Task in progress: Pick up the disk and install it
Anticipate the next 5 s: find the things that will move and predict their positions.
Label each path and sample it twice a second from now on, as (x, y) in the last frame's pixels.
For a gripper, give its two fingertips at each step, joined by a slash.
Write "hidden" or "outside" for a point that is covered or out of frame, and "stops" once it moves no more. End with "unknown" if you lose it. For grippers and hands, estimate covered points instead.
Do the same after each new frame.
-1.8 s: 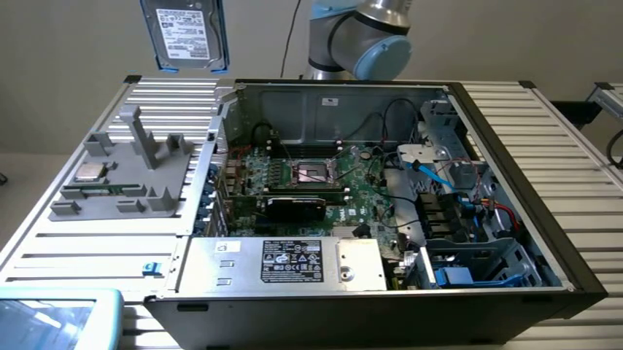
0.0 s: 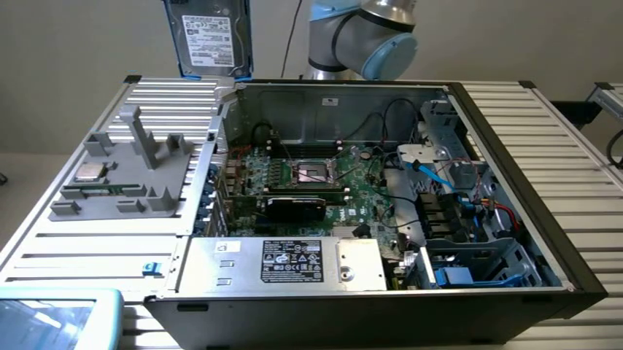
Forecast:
hard disk in blue caddy: (209, 28) (216, 31) (222, 33) (229, 36) (236, 38) (245, 40) (254, 43) (263, 45) (274, 48) (285, 51) (296, 54)
gripper: (179, 6)/outside (186, 8)/outside (193, 10)/(196, 1) (199, 12)/(203, 3) (206, 14)/(209, 5) (214, 16)/(217, 7) (223, 19)/(226, 10) (233, 22)/(235, 12) (244, 25)/(245, 15) (255, 29)/(256, 19) (267, 33)/(267, 22)

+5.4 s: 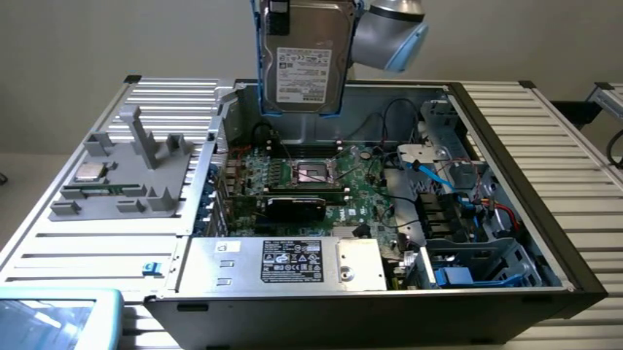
hard disk in blue caddy: (305, 56) (315, 59) (326, 62) (337, 66) (347, 69) (358, 67) (370, 63) (384, 60) (400, 57) (419, 54) (441, 54)
gripper: (275, 36)/(275, 25) (286, 40)/(285, 28) (297, 44)/(296, 32) (308, 48)/(307, 36) (320, 53)/(317, 40) (329, 51)/(326, 38) (340, 44)/(336, 31) (354, 39)/(349, 25) (370, 35)/(364, 21) (390, 32)/(382, 18) (413, 31)/(403, 15)

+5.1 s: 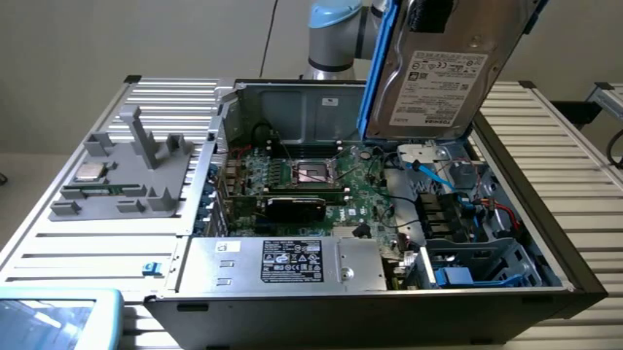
hard disk in blue caddy: (445, 53) (464, 57) (483, 60) (499, 65) (514, 69) (526, 71) (535, 73) (544, 75) (554, 79) (564, 84) (570, 87)
gripper: (418, 30)/(408, 15) (440, 32)/(427, 16) (459, 35)/(445, 18) (479, 38)/(463, 20) (495, 42)/(478, 24) (508, 45)/(490, 26) (516, 46)/(497, 26) (528, 49)/(508, 28) (543, 53)/(522, 31) (554, 57)/(531, 35) (559, 62)/(536, 39)

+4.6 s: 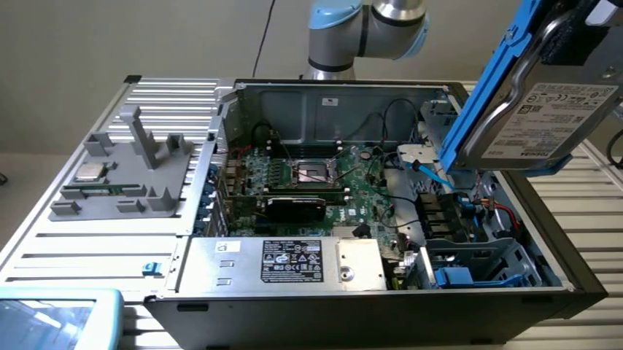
hard disk in blue caddy: (566, 85) (571, 88) (575, 93) (578, 99) (574, 110) (569, 122) (564, 134) (559, 146) (555, 154) (553, 158) (551, 163)
gripper: (555, 58)/(532, 36) (560, 63)/(537, 40) (565, 66)/(542, 43) (567, 73)/(544, 51) (563, 86)/(541, 63) (560, 99)/(539, 75) (557, 114)/(537, 89) (555, 128)/(535, 103) (552, 142)/(533, 117) (549, 152)/(531, 126) (549, 152)/(531, 126)

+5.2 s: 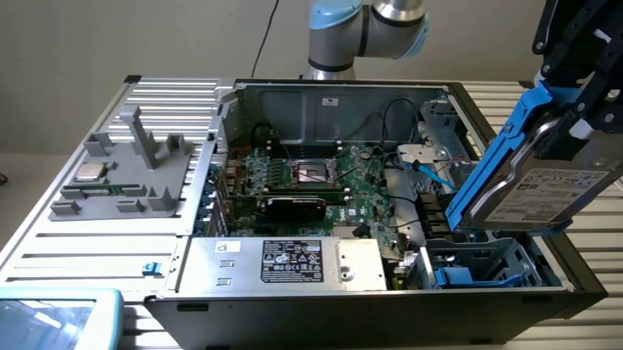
hard disk in blue caddy: (550, 165) (550, 165) (549, 167) (544, 173) (537, 181) (532, 188) (526, 194) (520, 200) (517, 204) (514, 207) (511, 211)
gripper: (549, 152)/(531, 126) (549, 152)/(531, 126) (549, 153)/(531, 127) (542, 161)/(525, 135) (536, 170)/(519, 144) (530, 178)/(513, 152) (525, 186)/(508, 160) (519, 194)/(503, 168) (515, 200)/(499, 175) (513, 202)/(498, 177) (510, 207)/(495, 181)

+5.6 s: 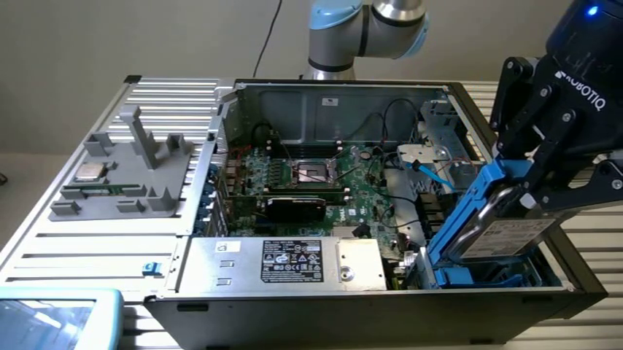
gripper: (507, 211)/(493, 185) (507, 210)/(492, 185) (506, 210)/(492, 185) (505, 210)/(491, 185) (502, 213)/(489, 188) (498, 219)/(485, 194) (498, 218)/(486, 193) (505, 209)/(492, 184) stops

